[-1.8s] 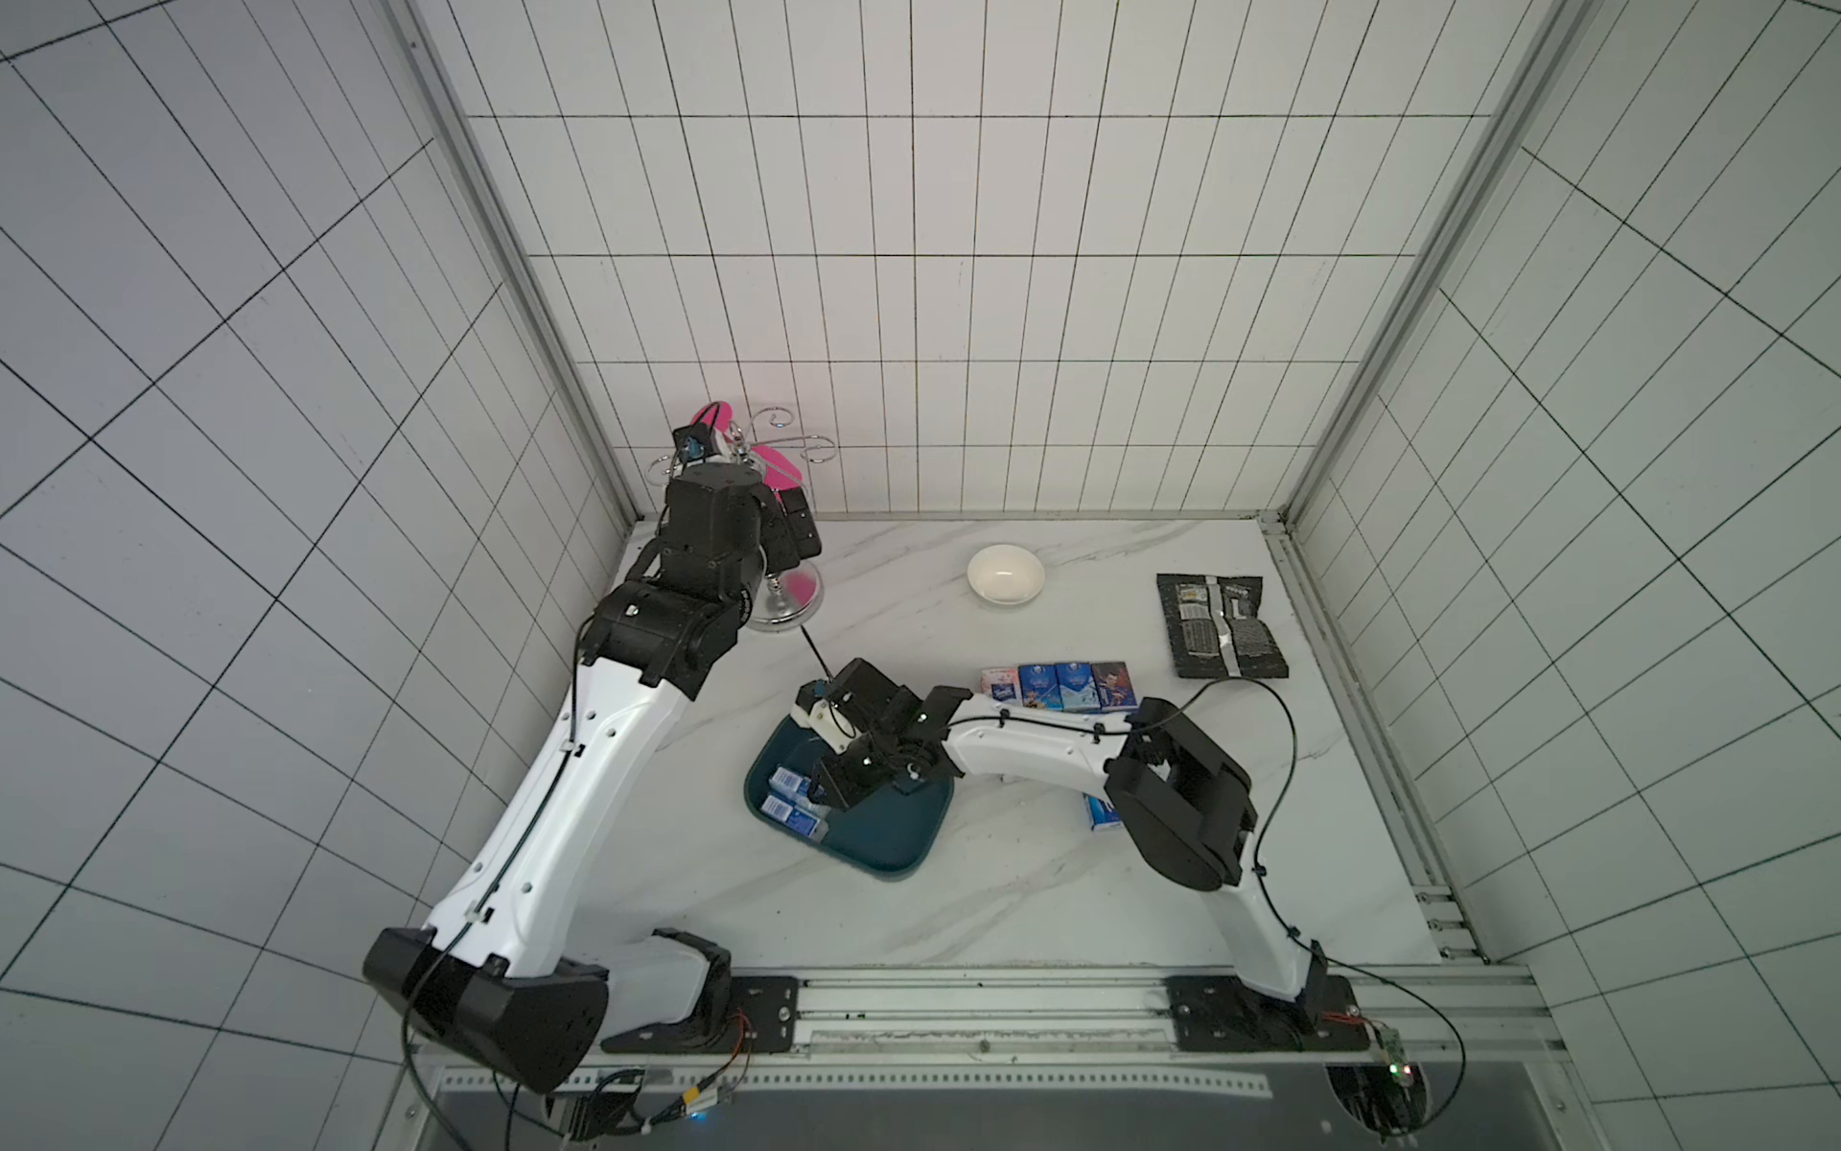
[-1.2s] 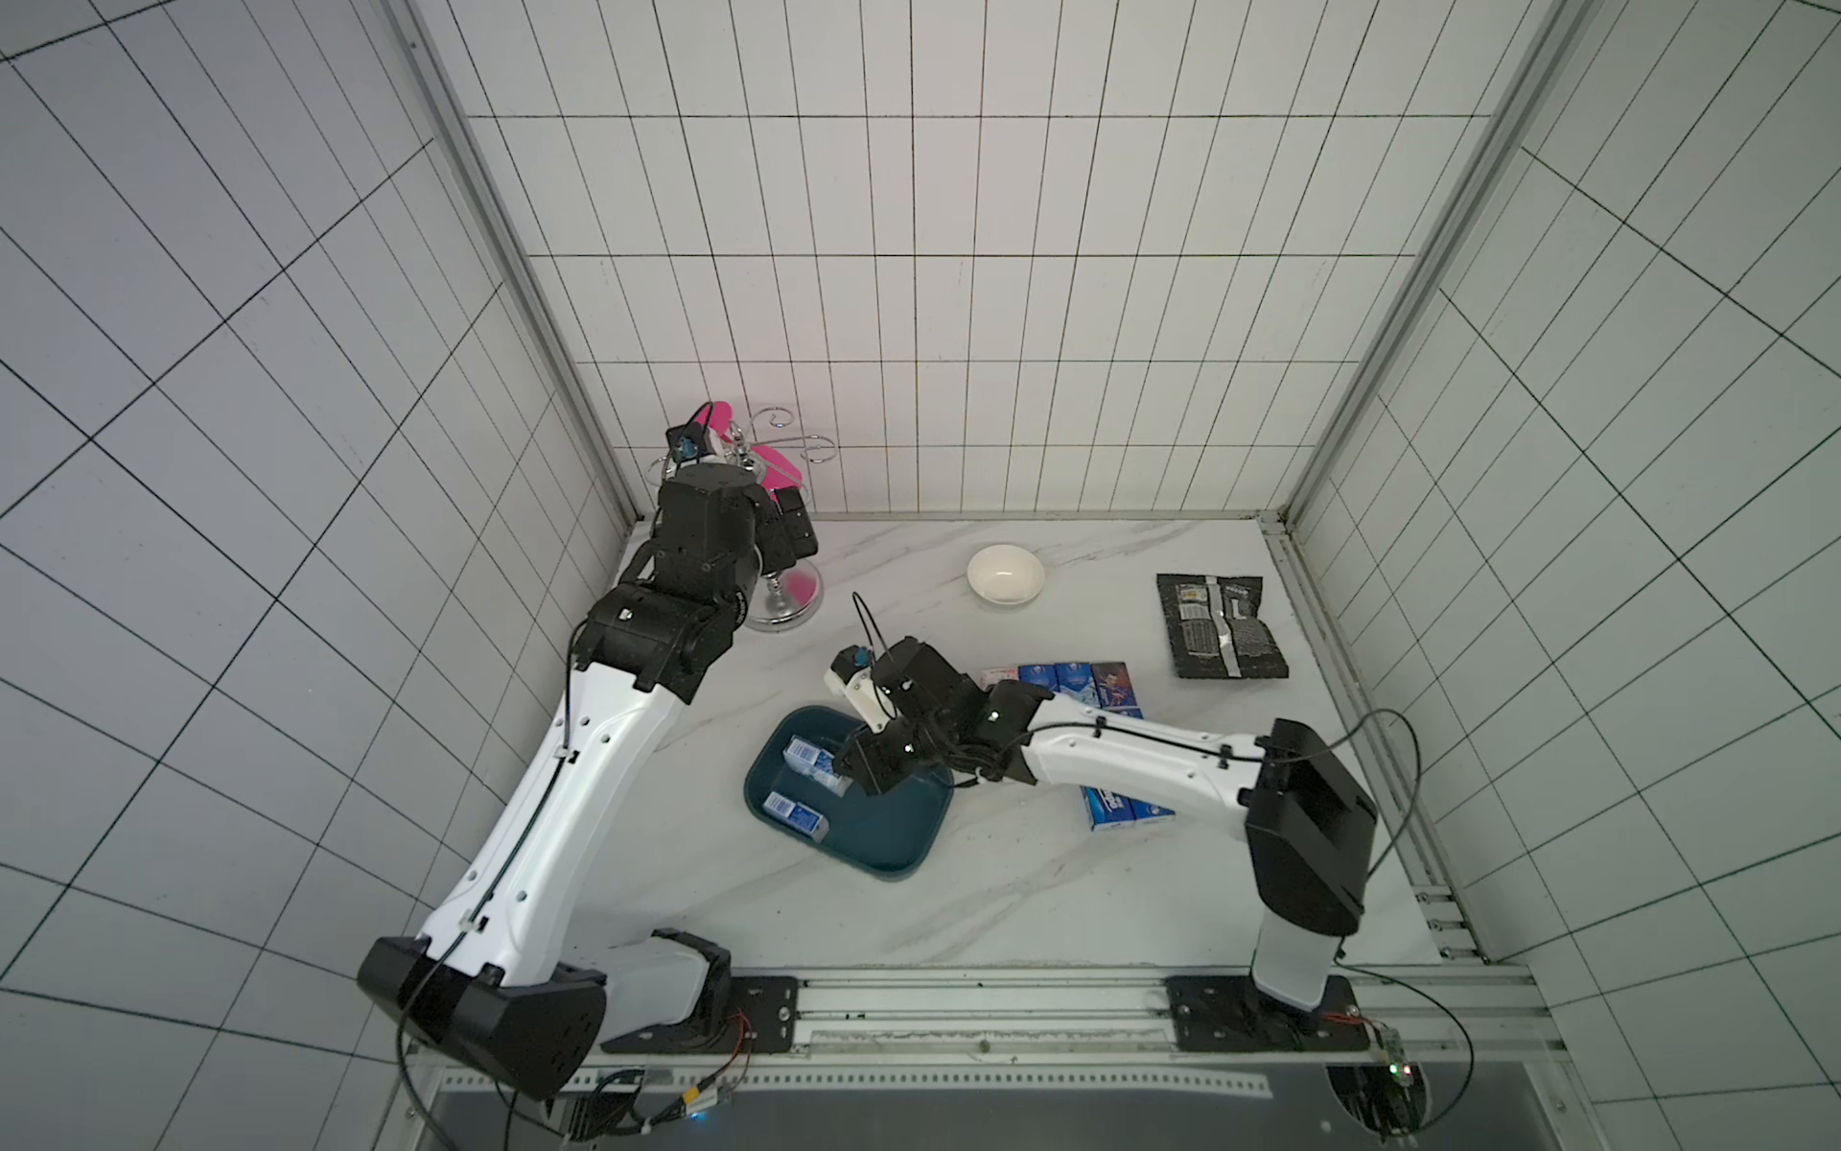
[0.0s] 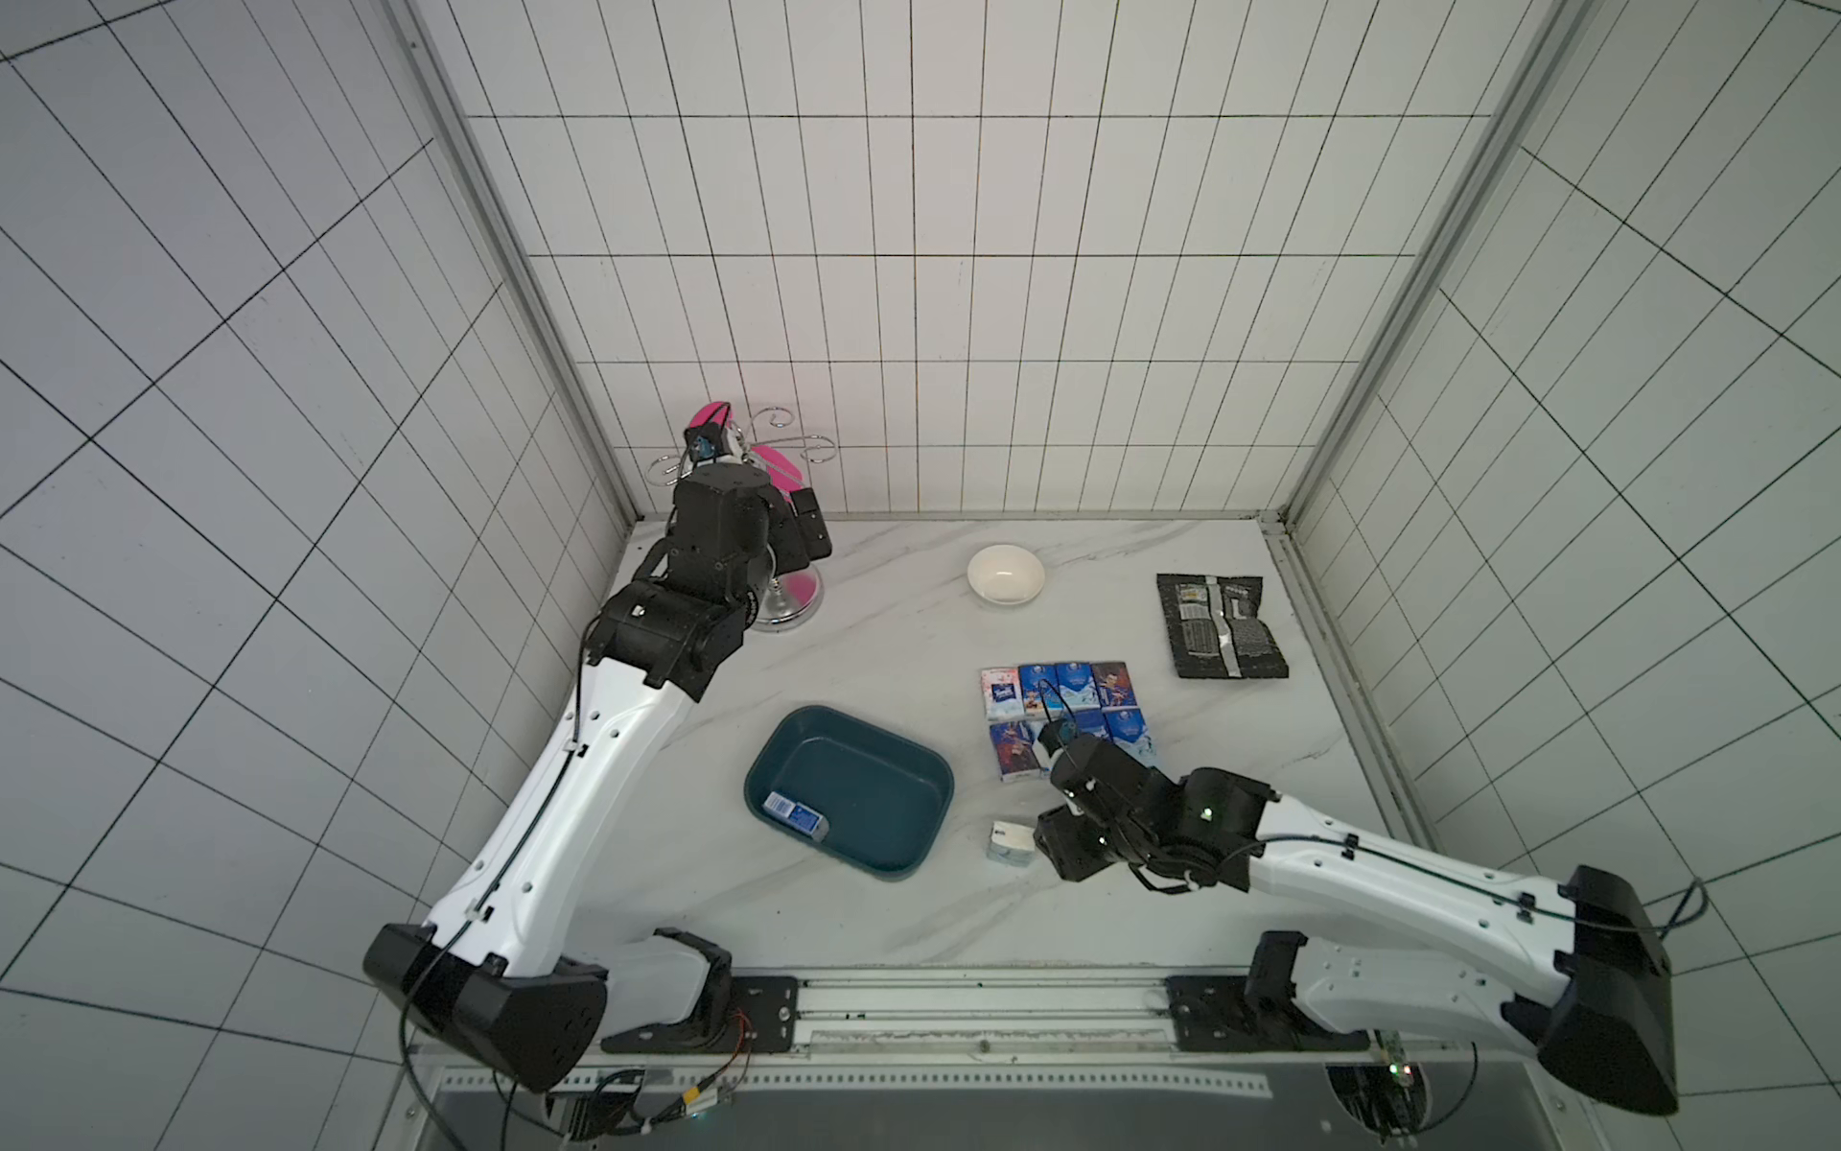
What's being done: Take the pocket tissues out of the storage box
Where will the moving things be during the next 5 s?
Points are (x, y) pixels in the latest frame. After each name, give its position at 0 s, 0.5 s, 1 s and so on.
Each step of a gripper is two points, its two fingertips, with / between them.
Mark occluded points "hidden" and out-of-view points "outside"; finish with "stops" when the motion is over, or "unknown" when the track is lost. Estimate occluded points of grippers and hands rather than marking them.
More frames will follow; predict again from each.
robot's right gripper: (1037, 840)/(1070, 824) (1014, 851)/(1048, 822) (1001, 855)/(1031, 824) (1001, 835)/(1014, 823) (1012, 861)/(1027, 856) (1027, 832)/(1059, 822) (1017, 841)/(1042, 833) (998, 843)/(1022, 836) (1006, 835)/(1024, 830) (1037, 822)/(1054, 817) (1054, 814)/(1071, 807)

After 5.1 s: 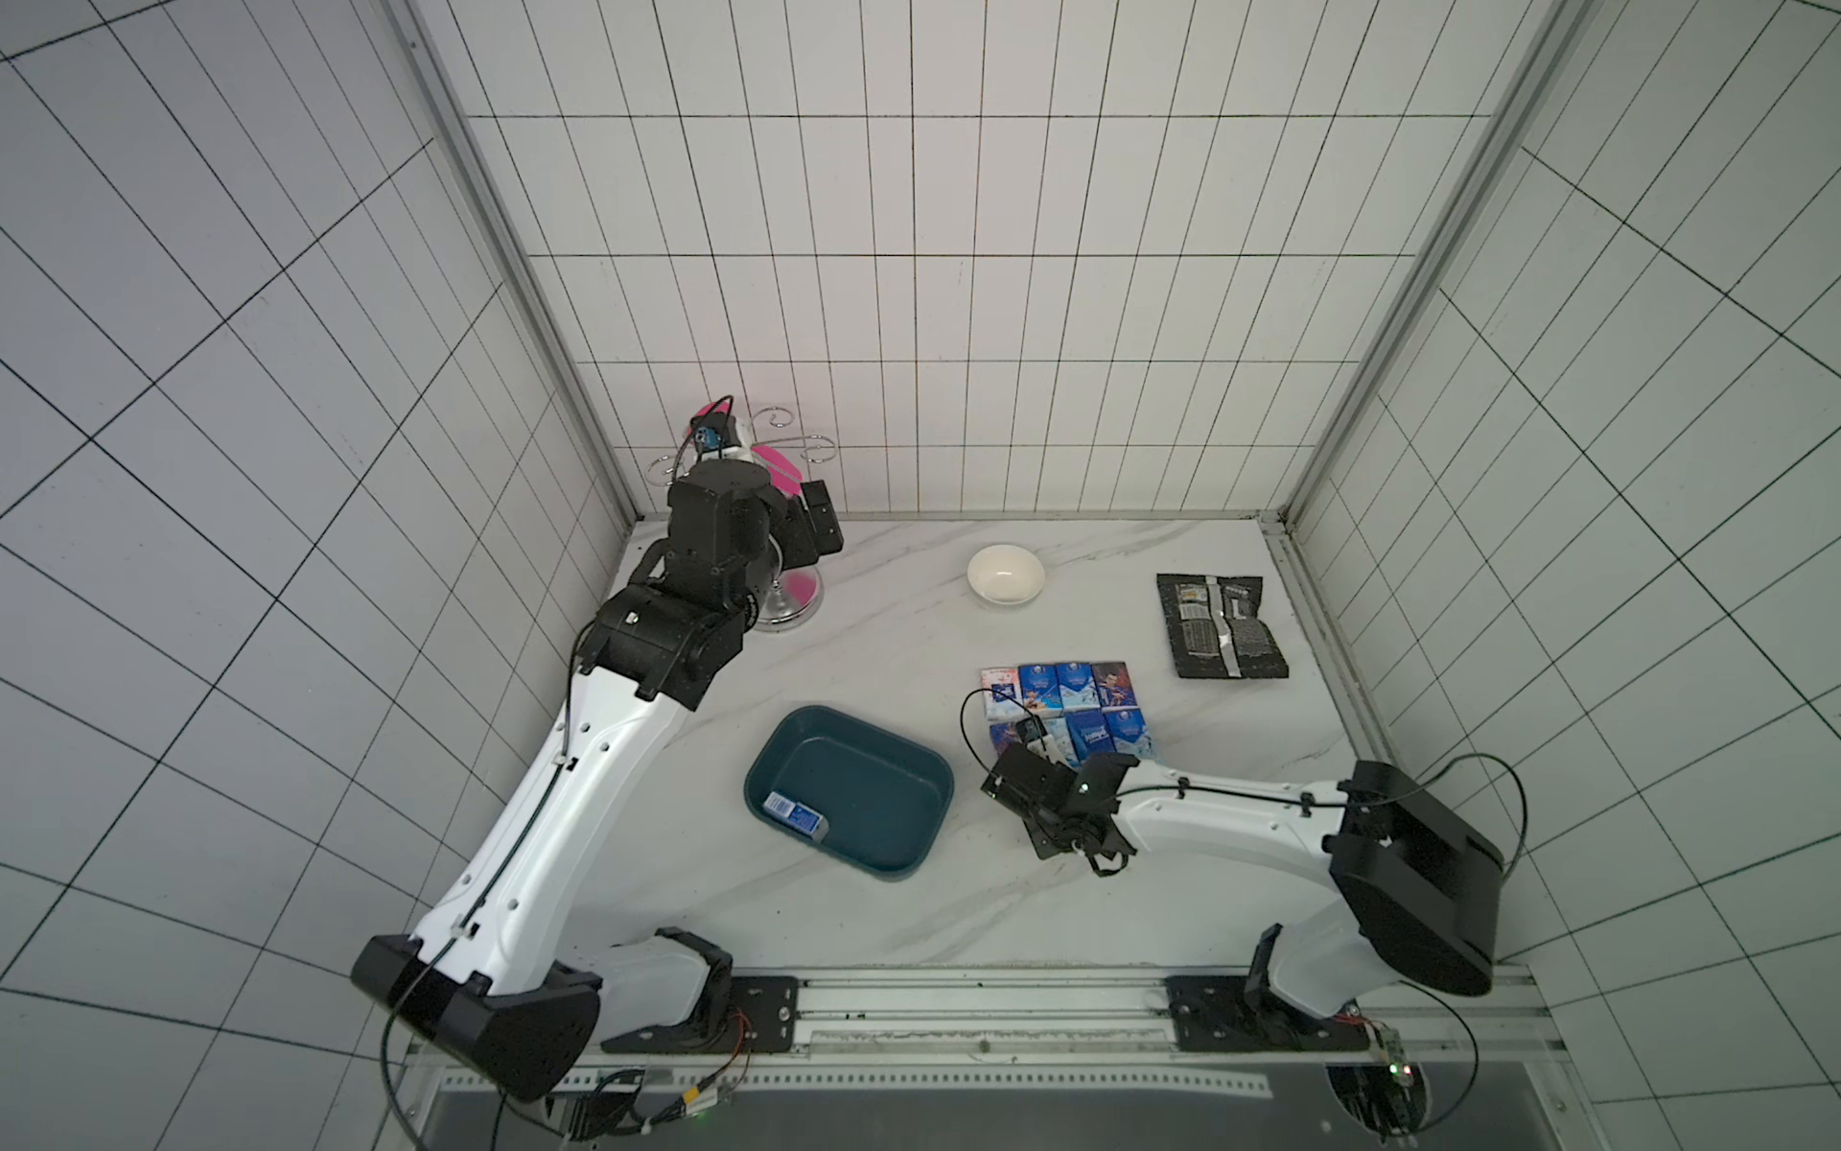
blue and white tissue pack: (797, 814) (797, 814) (797, 814) (797, 814) (797, 814) (797, 814) (796, 813) (814, 800) (915, 771) hidden hidden
robot's right gripper: (1054, 812)/(1072, 805) (1051, 806)/(1072, 797) (972, 796)/(996, 777) (844, 807)/(864, 783) (802, 820)/(821, 796) (801, 830)/(818, 808) (798, 823)/(805, 814) (812, 802)/(818, 796) (924, 785)/(931, 779) (1048, 828)/(1056, 823) (1046, 839)/(1053, 835)

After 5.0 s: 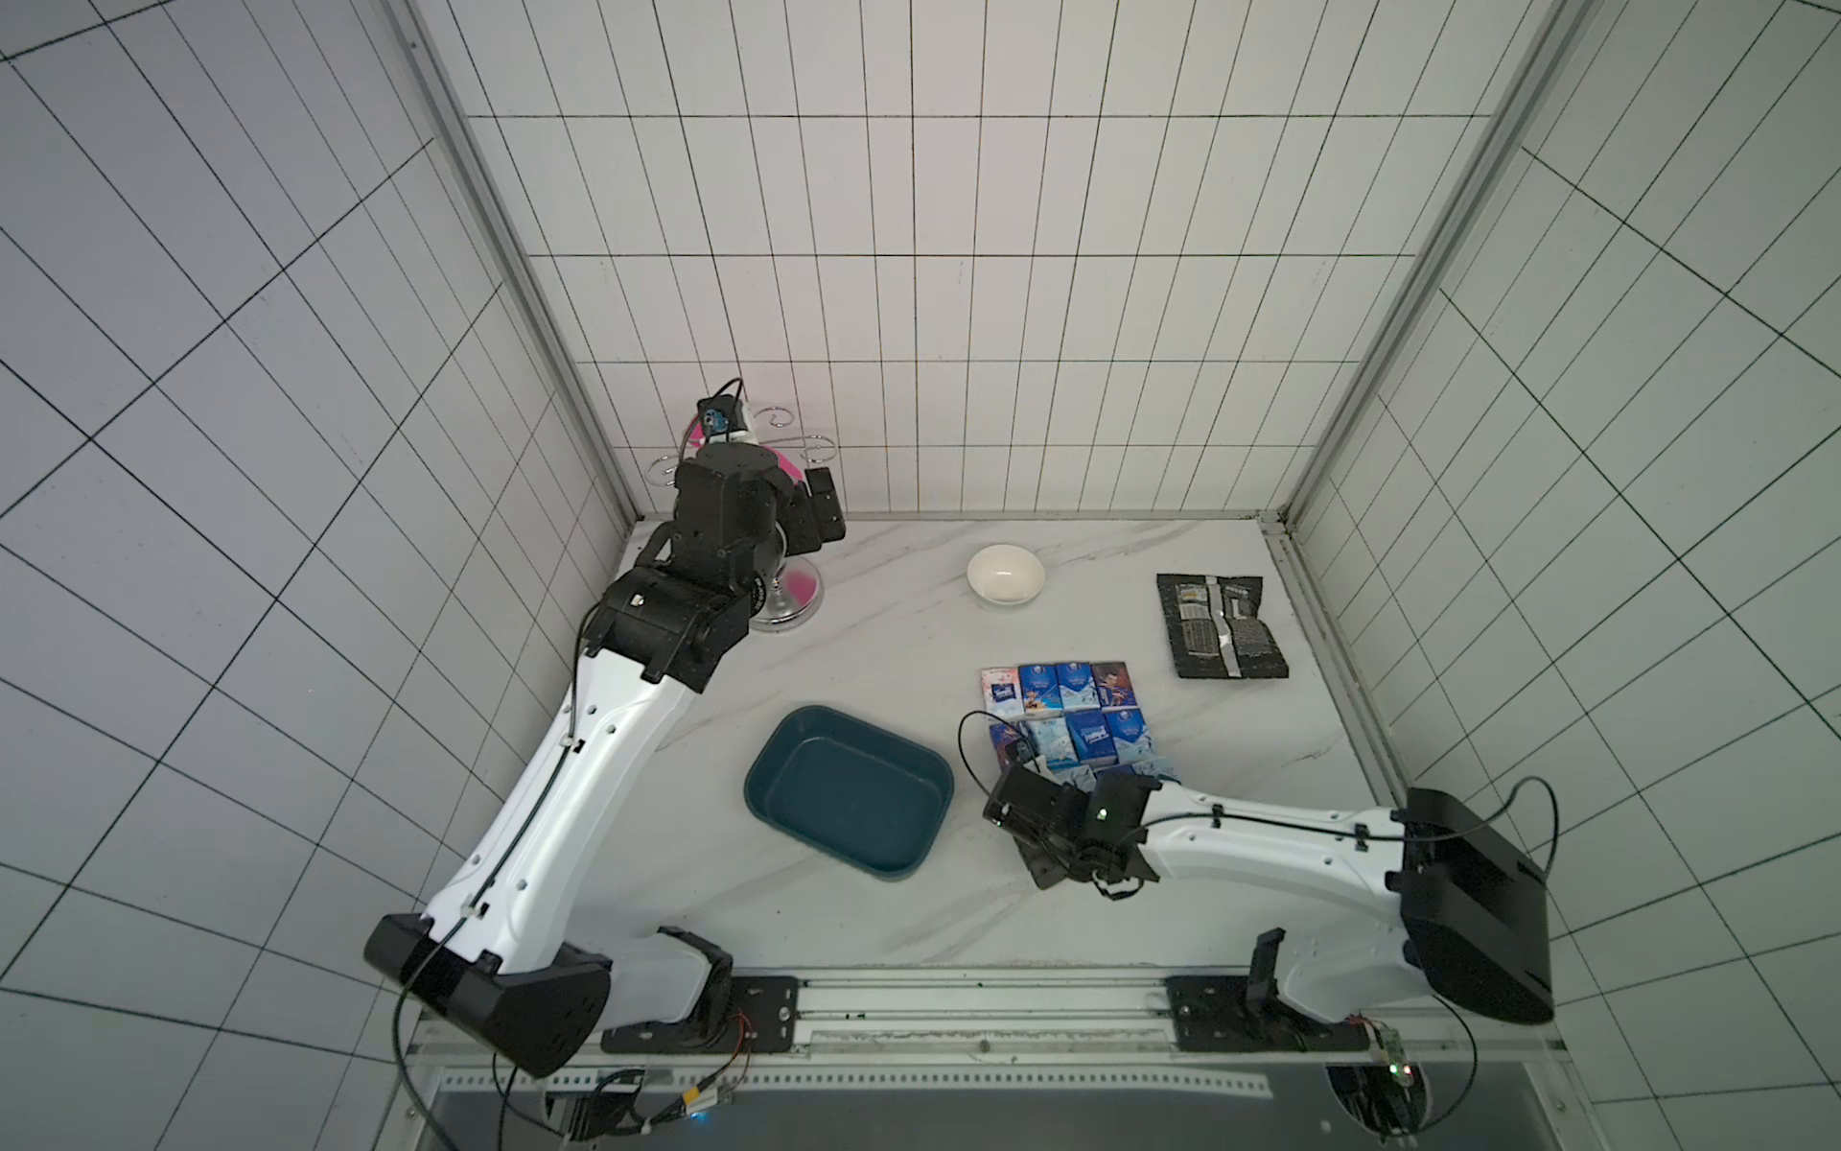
robot's left gripper: (736, 494)/(823, 477) (737, 491)/(824, 475) (741, 489)/(829, 473) (739, 489)/(827, 473) (735, 489)/(824, 472) (730, 488)/(820, 472) (737, 510)/(824, 496) (724, 595)/(804, 577) (684, 712)/(757, 672) (666, 735)/(733, 691) (657, 688)/(725, 661)
robot's right gripper: (1046, 839)/(1053, 835) (1023, 845)/(1044, 834) (1018, 842)/(1039, 829) (1019, 828)/(1026, 824) (1014, 811)/(1023, 808) (1014, 794)/(1026, 791) (1027, 706)/(1097, 697) (1060, 653)/(1133, 650) (1052, 662)/(1123, 657) (1055, 669)/(1125, 664) (1079, 640)/(1150, 642)

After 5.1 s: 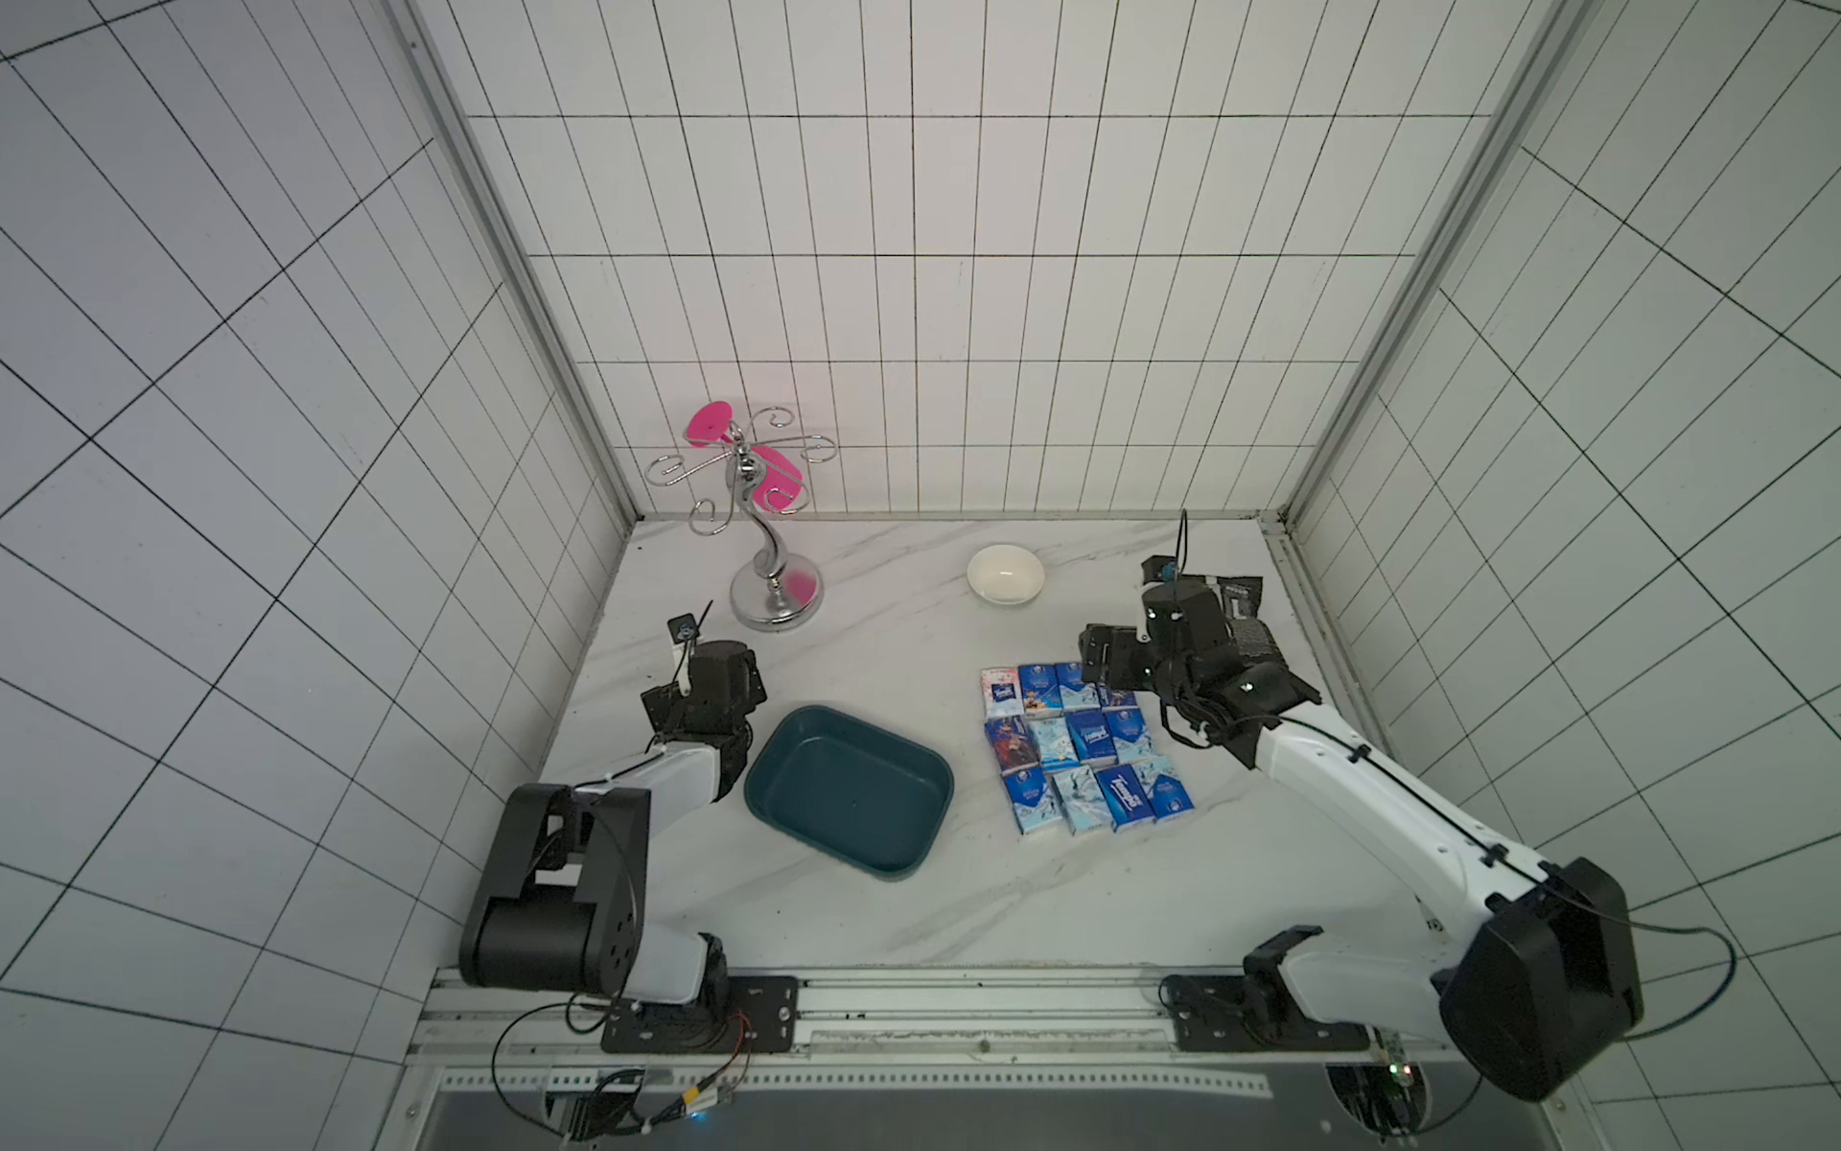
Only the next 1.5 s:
robot's right gripper: (1084, 638)/(1154, 642) (1161, 623)/(1234, 636) (1218, 654)/(1290, 671) (1222, 657)/(1293, 677)

